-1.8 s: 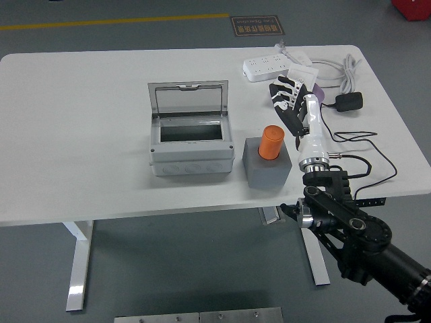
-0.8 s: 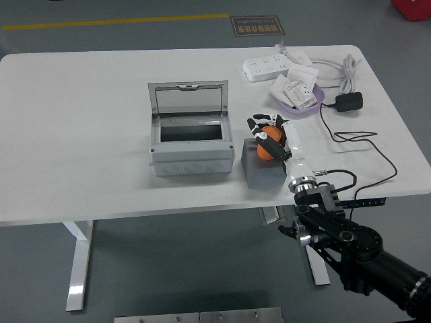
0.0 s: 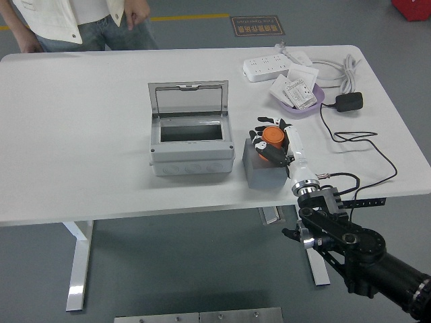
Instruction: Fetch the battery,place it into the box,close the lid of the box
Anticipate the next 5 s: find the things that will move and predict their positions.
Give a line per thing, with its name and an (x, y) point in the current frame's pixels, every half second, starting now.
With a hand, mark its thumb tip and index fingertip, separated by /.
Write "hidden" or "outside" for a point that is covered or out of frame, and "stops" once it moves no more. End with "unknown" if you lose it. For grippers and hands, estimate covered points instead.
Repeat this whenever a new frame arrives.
orange cylindrical battery: (271, 143) (271, 144) (271, 144) (272, 129) (241, 111) (200, 110) (210, 103) (213, 101) (208, 102) (205, 106) (205, 109)
light gray plastic box: (192, 143) (192, 143) (192, 143) (192, 143) (192, 143) (192, 143) (192, 143) (198, 145) (201, 145) stops
transparent hinged box lid: (189, 98) (189, 98) (189, 98) (189, 98) (189, 98) (189, 98) (189, 98) (194, 99) (198, 100) stops
five-fingered robot hand: (251, 132)/(259, 119) (258, 135)/(257, 124) (257, 136)/(256, 129) (255, 116)/(253, 108) (220, 112)/(214, 102) (189, 133)/(177, 101) (198, 121)/(190, 98) (200, 118)/(193, 98) (194, 118)/(187, 100) (189, 121)/(182, 103) (189, 125)/(181, 106)
human hand on the left: (40, 53)/(32, 59) (98, 36)/(94, 39) (114, 39)/(110, 43) (114, 43)/(109, 47) (116, 40)/(112, 44) (127, 36)/(122, 46) (151, 82)/(142, 103) (166, 106)/(155, 127) (170, 110)/(159, 129) stops
human hand on the right: (130, 28)/(137, 24) outside outside outside outside outside (220, 94)/(233, 114) (224, 99)/(238, 118) (228, 103)/(241, 120) stops

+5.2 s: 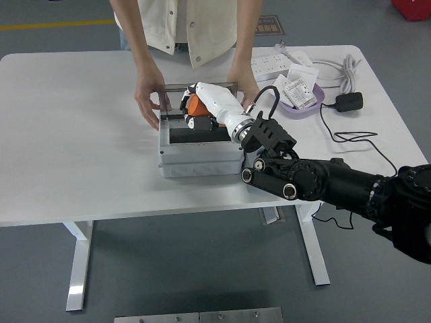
orange cylindrical battery: (206, 110) (208, 116) (201, 127) (195, 139) (195, 140) (195, 140) (195, 140) (195, 140) (195, 140) (193, 139) (185, 135)
light gray plastic box: (201, 145) (201, 145) (201, 145) (201, 145) (201, 145) (201, 145) (201, 145) (201, 145) (201, 145) (199, 144) (189, 139)
transparent hinged box lid: (198, 100) (198, 100) (198, 100) (198, 100) (198, 100) (198, 100) (198, 100) (198, 104) (199, 109) (197, 114) (190, 121)
five-fingered robot hand: (189, 125)/(182, 107) (191, 131)/(184, 113) (178, 127)/(174, 106) (142, 126)/(149, 92) (124, 103)/(131, 68) (157, 92)/(167, 64) (168, 99)/(179, 75) (164, 115)/(170, 88) (157, 131)/(165, 102) (162, 138)/(168, 110) (173, 130)/(181, 103)
human hand on the left: (170, 110)/(159, 129) (170, 110)/(159, 129) (170, 110)/(159, 129) (170, 110)/(159, 129) (170, 110)/(159, 129) (170, 110)/(159, 129) (170, 110)/(159, 129) (167, 106)/(159, 128) (165, 105)/(158, 128) (165, 106)/(157, 127) (159, 102)/(149, 120)
human hand on the right: (228, 103)/(241, 120) (228, 103)/(241, 120) (226, 106)/(240, 120) (226, 107)/(240, 120) (225, 107)/(240, 120) (225, 108)/(240, 121) (225, 108)/(240, 121) (227, 105)/(241, 121) (227, 104)/(241, 120) (226, 103)/(240, 119) (220, 99)/(234, 116)

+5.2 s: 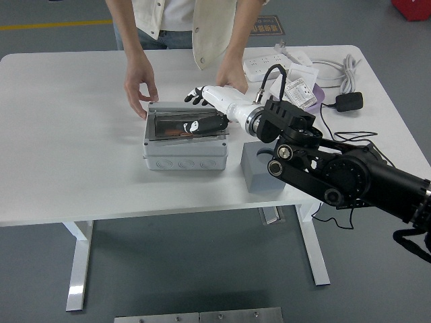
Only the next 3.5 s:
five-fingered robot hand: (177, 127)/(186, 100) (206, 85)/(217, 55) (289, 49)/(292, 34) (301, 111)/(294, 106) (305, 79)/(290, 72) (295, 103)/(277, 87) (310, 78)/(298, 73) (312, 81)/(299, 79)
human hand on the left: (156, 100)/(145, 118) (36, 12)/(31, 15) outside outside outside outside outside outside
human hand on the right: (218, 97)/(231, 115) (108, 46)/(118, 52) outside outside outside outside outside outside

